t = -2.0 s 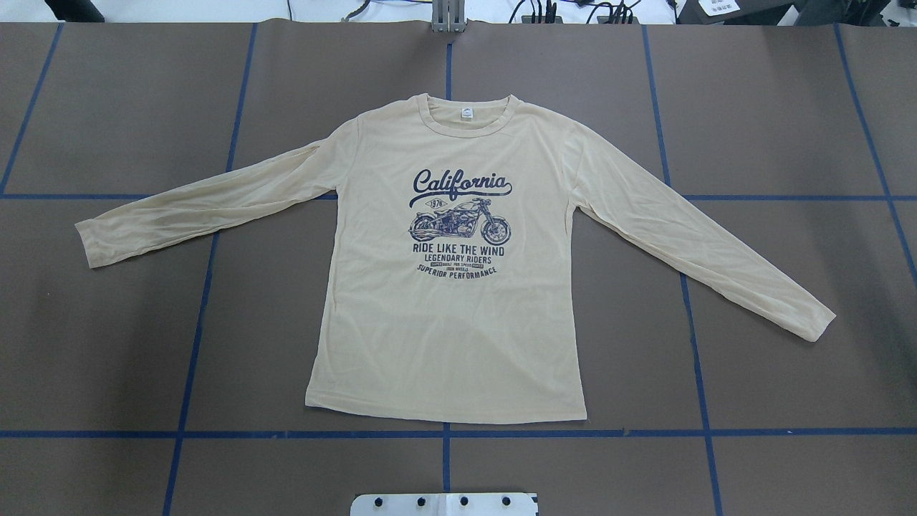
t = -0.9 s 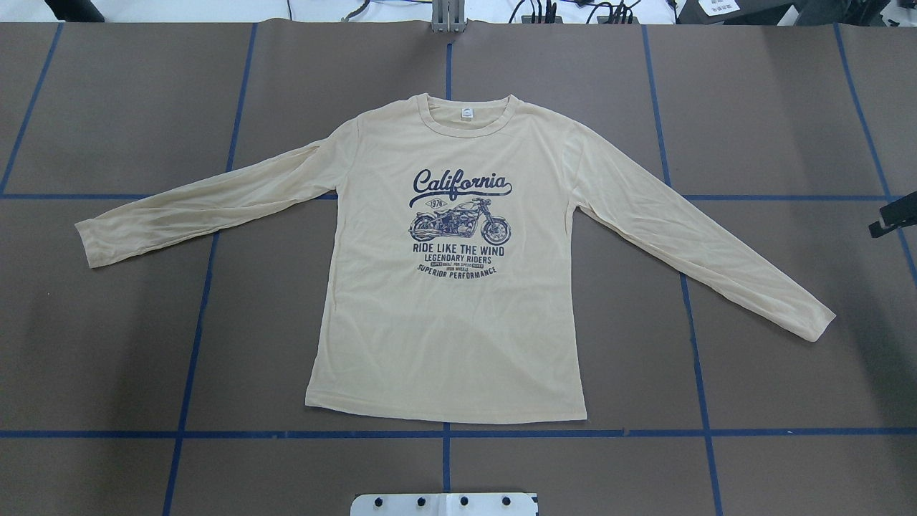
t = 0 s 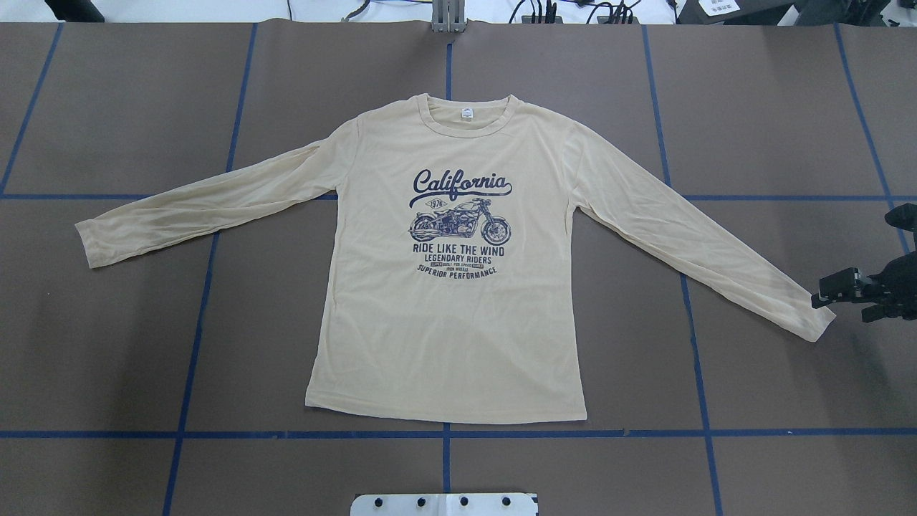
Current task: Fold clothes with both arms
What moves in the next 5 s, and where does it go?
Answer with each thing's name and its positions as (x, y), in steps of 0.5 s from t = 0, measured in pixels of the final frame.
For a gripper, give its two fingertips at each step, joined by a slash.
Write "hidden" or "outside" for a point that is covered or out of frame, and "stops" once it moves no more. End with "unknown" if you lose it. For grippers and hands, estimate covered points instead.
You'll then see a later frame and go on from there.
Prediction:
cream long-sleeve shirt: (453, 257) (453, 257) (453, 257) (453, 257) (453, 257) (445, 256) (436, 254) (425, 255) stops
robot's right gripper: (815, 303)/(863, 316) (810, 308)/(856, 321) (814, 312)/(854, 324) (824, 318)/(835, 322) (820, 309)/(820, 309) (751, 237)/(751, 238) (581, 141)/(581, 141) (414, 94)/(414, 94) (345, 109)/(346, 110) (320, 106)/(340, 117) (324, 87)/(372, 119)

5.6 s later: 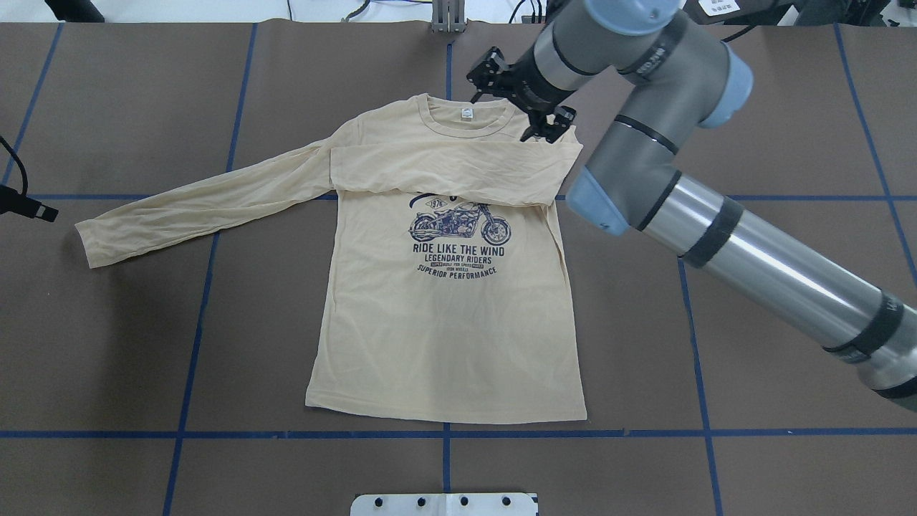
cream long-sleeve shirt: (420, 257) (420, 257) (420, 257) (420, 257) (420, 257) (428, 257) (436, 258) (444, 259) (450, 262) stops
robot's left gripper: (20, 204)/(54, 218) (46, 207)/(77, 217) (67, 213)/(86, 219) (70, 219)/(88, 225) (75, 225)/(88, 229) (94, 228)/(94, 228) (199, 156)/(199, 156) (388, 110)/(388, 110) (515, 102)/(515, 102) (563, 133)/(563, 133) (583, 159)/(583, 159)
robot's right gripper: (480, 101)/(525, 136) (534, 113)/(577, 146) (539, 115)/(583, 148) (540, 116)/(583, 149) (540, 116)/(583, 149) (557, 111)/(600, 145) (664, 115)/(707, 144) (756, 140)/(801, 161) (779, 148)/(825, 166) stops

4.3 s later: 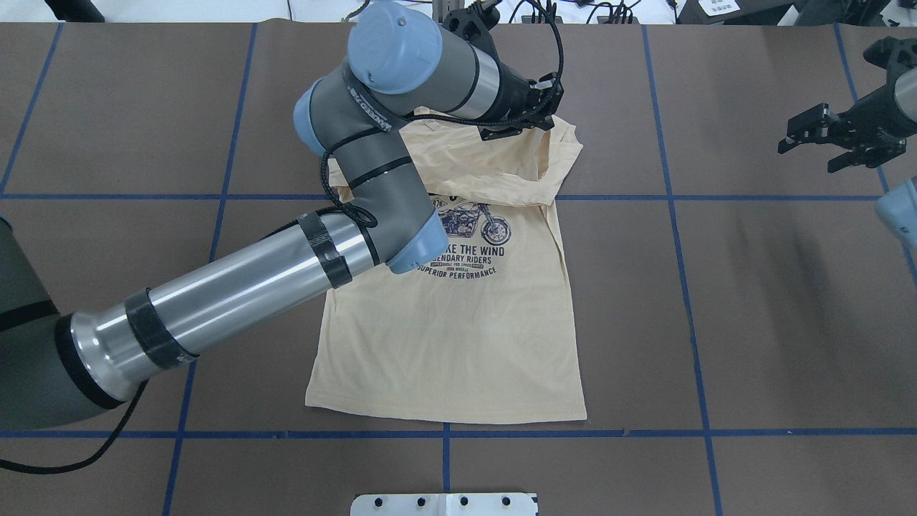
robot's left gripper: (548, 121)/(548, 121) (575, 151)/(576, 151) (576, 163)/(594, 151) (503, 164)/(546, 134) (396, 168)/(436, 146) (384, 167)/(423, 146) stops
robot's right gripper: (781, 149)/(827, 166) (781, 149)/(827, 167) (741, 155)/(786, 177) (621, 218)/(664, 251) (557, 326)/(596, 364) (553, 385)/(588, 425) (566, 392)/(597, 432) (566, 397)/(598, 436) (568, 400)/(599, 437) (568, 404)/(595, 437) (572, 409)/(591, 431)

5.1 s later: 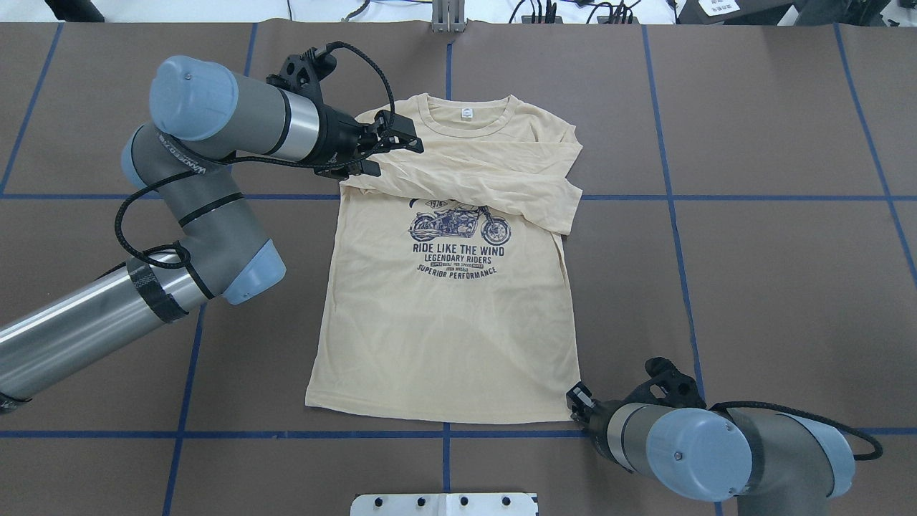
cream long-sleeve shirt: (451, 262) (451, 262) (455, 265) (457, 267) (457, 267) (457, 267) (457, 267) (457, 267) (458, 280) (453, 301) (452, 274)
robot's left gripper: (381, 169)/(421, 147) (373, 174)/(411, 153) (321, 248)/(359, 231) (297, 349)/(341, 333) (308, 404)/(345, 388) (310, 412)/(342, 398) (314, 411)/(335, 401) (325, 406)/(325, 406) (317, 448)/(317, 448) (322, 496)/(322, 496) (339, 374)/(339, 374)
robot's right gripper: (574, 411)/(588, 429) (579, 421)/(579, 421) (596, 425)/(596, 425) (602, 428)/(602, 428) (600, 429)/(600, 429) (600, 429)/(600, 429) (600, 429)/(600, 429) (600, 428)/(600, 428) (599, 443)/(599, 443) (611, 457)/(611, 457) (590, 359)/(590, 359)

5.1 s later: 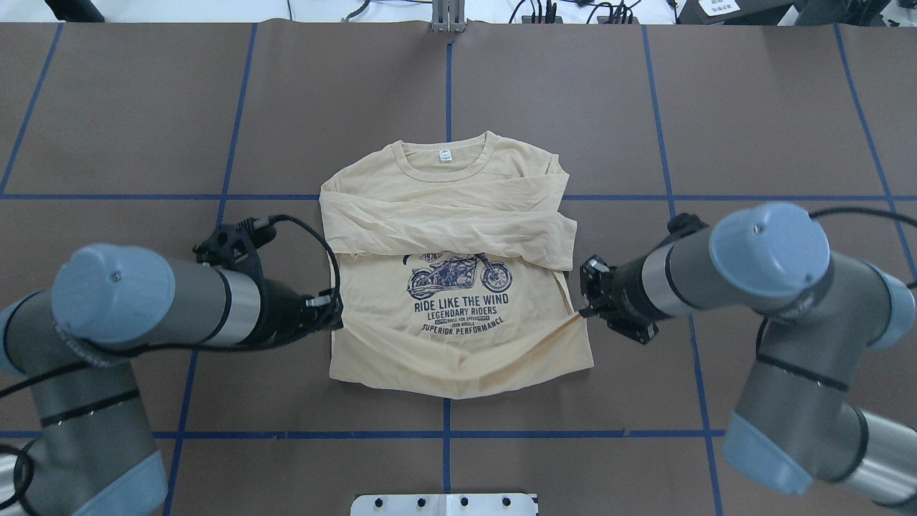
cream long-sleeve shirt: (451, 267) (450, 235) (448, 223) stops
robot's left gripper: (339, 324)/(339, 324) (313, 213)/(314, 213) (315, 173)/(315, 173) (316, 159)/(316, 159) (314, 155)/(315, 155) (310, 154)/(321, 149) (309, 145)/(323, 137) (300, 149)/(314, 141) (299, 148)/(313, 140) (290, 148)/(304, 141) (283, 151)/(298, 143)
robot's right gripper: (585, 312)/(585, 312) (587, 174)/(587, 174) (570, 128)/(570, 128) (559, 133)/(559, 133) (556, 140)/(556, 140) (540, 113)/(556, 127) (559, 137)/(592, 179) (561, 235)/(590, 276) (553, 267)/(581, 303) (557, 276)/(567, 288) (564, 273)/(564, 273)

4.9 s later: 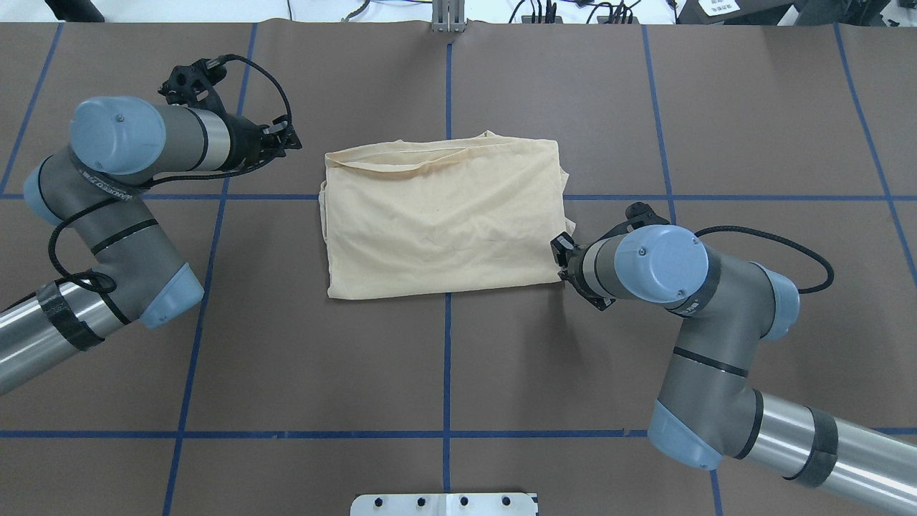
cream long-sleeve shirt: (446, 216) (446, 216) (446, 216) (446, 216) (446, 216) (466, 235) (496, 274) (508, 305) (520, 335) stops
robot's left gripper: (284, 150)/(299, 142) (281, 153)/(296, 145) (278, 155)/(293, 147) (278, 154)/(293, 146) (278, 154)/(293, 146) (278, 154)/(294, 146) (296, 159)/(312, 150) (321, 195)/(337, 184) (354, 279)/(373, 267) (361, 325)/(381, 314) (372, 339)/(391, 329)
robot's right gripper: (564, 274)/(564, 274) (565, 271)/(565, 271) (562, 260)/(575, 278) (555, 256)/(575, 284) (559, 267)/(562, 272) (563, 267)/(563, 268) (590, 376)/(591, 377) (586, 478)/(598, 490) (579, 372)/(619, 421) (567, 245)/(601, 296) (570, 214)/(602, 263)

